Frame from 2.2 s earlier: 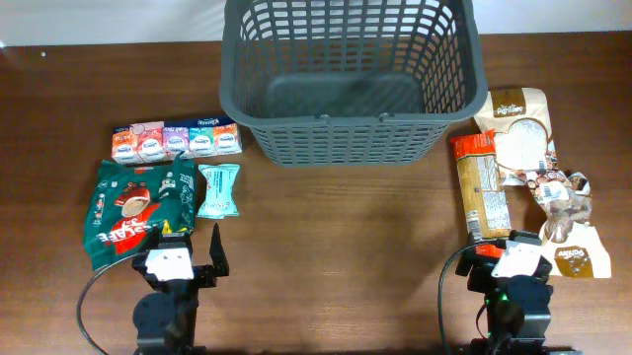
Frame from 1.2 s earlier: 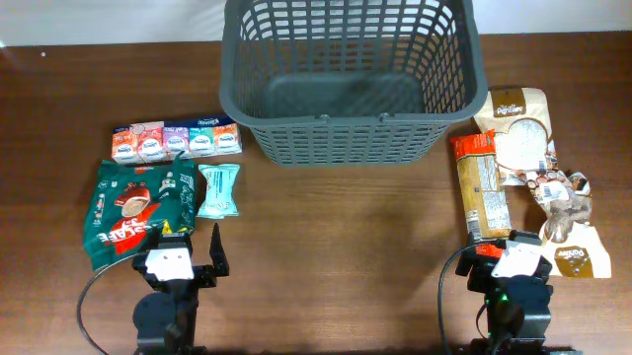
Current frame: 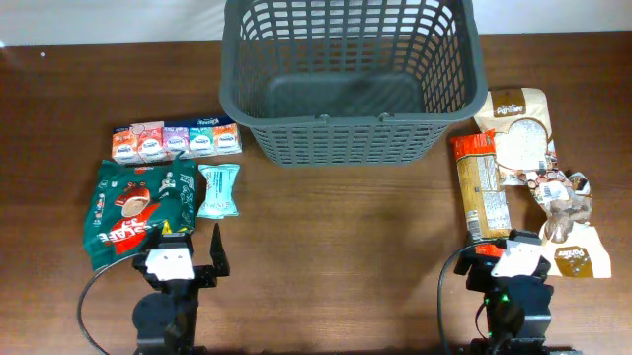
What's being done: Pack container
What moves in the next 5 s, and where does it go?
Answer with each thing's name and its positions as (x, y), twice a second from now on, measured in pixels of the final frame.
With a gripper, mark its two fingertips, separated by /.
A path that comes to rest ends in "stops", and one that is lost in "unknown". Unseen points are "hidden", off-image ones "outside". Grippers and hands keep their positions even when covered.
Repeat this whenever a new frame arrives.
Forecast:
robot's left gripper: (161, 228)/(215, 225) (161, 214)/(216, 211) (124, 117)/(179, 110) (122, 137)/(172, 124) (102, 193)/(149, 158) (96, 205)/(151, 186) (138, 180)/(189, 182) (147, 206)/(195, 209) (158, 212)/(174, 214) (160, 212)/(163, 212) (162, 195)/(164, 195)
robot's right gripper: (469, 234)/(522, 242) (440, 222)/(489, 216) (458, 204)/(513, 203) (534, 132)/(600, 148) (539, 146)/(596, 166) (526, 152)/(579, 171) (522, 154)/(574, 173) stops

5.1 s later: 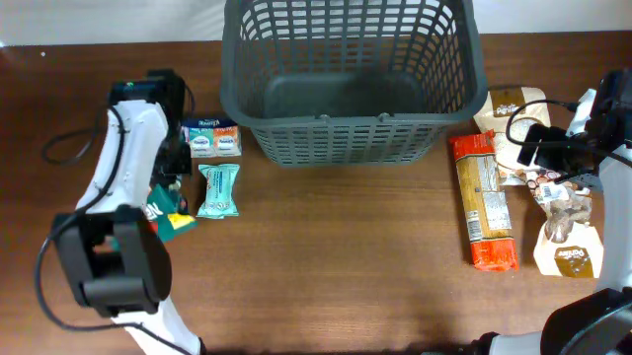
green Nescafe coffee bag: (144, 199) (163, 116) (193, 43) (268, 24) (332, 44) (343, 69) (366, 98) stops
robot's left gripper: (159, 186)/(161, 186) (134, 134)/(134, 134) (184, 11)/(184, 11) outside (323, 30)/(323, 30) (331, 66)/(331, 66) (325, 41)/(348, 64) (162, 2)/(224, 14) (88, 90)/(133, 67) (133, 138)/(159, 95) (166, 154)/(182, 112)

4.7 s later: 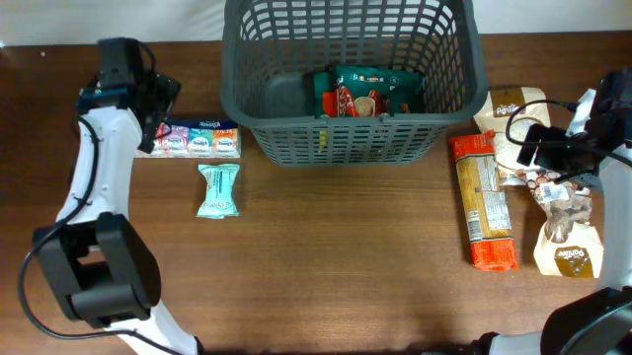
Kleenex tissue multipack: (176, 138) (176, 138) (176, 138) (174, 137) (138, 103) (196, 57) (269, 18) (335, 29) (343, 44) (351, 58) (358, 72)
robot's left gripper: (149, 135)/(169, 92) (172, 160)/(187, 120) (175, 158)/(188, 120) (180, 142)/(182, 136) (141, 103)/(146, 94) outside outside (334, 12)/(335, 25) (343, 24)/(344, 43) (333, 9)/(342, 48) (161, 12)/(204, 47)

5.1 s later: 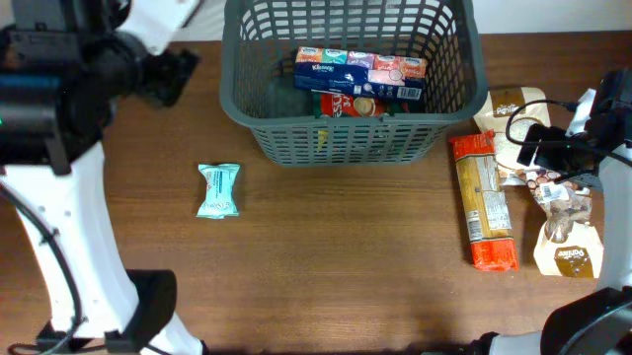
small teal wipes packet: (218, 190) (218, 190) (218, 190) (218, 190) (218, 190) (217, 190) (209, 176) (193, 100) (244, 27) (348, 62) (333, 83)
robot's left gripper: (142, 32)/(187, 60) (118, 113)/(172, 119) (170, 163)/(210, 162) (185, 172)/(219, 171) (200, 175)/(234, 173) (207, 199)/(235, 196) (217, 200)/(220, 200) (144, 71)/(147, 70) (258, 6)/(262, 10) (348, 65)/(349, 69) (326, 71)/(327, 74)

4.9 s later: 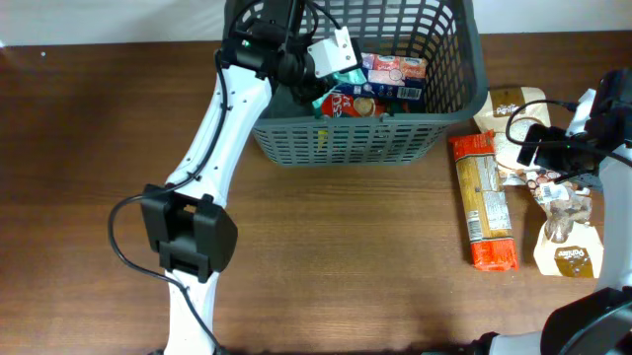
small teal wipes packet: (336, 81) (316, 96) (297, 112) (289, 118) stops
cream and brown dried mushroom pouch: (568, 224) (568, 224) (568, 224) (568, 224) (568, 224) (568, 224) (568, 224) (562, 221) (567, 202) (583, 104) (478, 42)
robot's left gripper: (331, 72)/(332, 75) (301, 63)/(314, 86) outside/(304, 30) (86, 5)/(163, 19) (7, 41)/(88, 36) stops
robot's right gripper: (522, 155)/(574, 174) (522, 155)/(574, 174) (522, 155)/(574, 174) (522, 155)/(574, 174) (519, 151)/(570, 170) (532, 184)/(584, 200) (547, 206)/(592, 227) (538, 215)/(567, 229) (549, 216)/(552, 217) (610, 91)/(613, 93) (443, 14)/(447, 12)

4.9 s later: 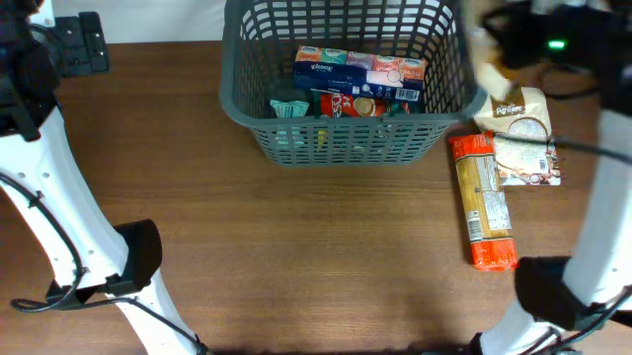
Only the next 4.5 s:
cream and brown dried mushroom pouch: (494, 41) (417, 44) (348, 50) (312, 63) (316, 94) (318, 106) stops
robot's right gripper: (481, 18)/(485, 16) (375, 25)/(378, 22) (353, 59)/(356, 56) (315, 82)/(323, 72) (318, 59)/(342, 37) (519, 20)/(563, 19) (527, 96)/(568, 109) (516, 131)/(561, 141) (514, 147)/(558, 155) (512, 151)/(554, 165)

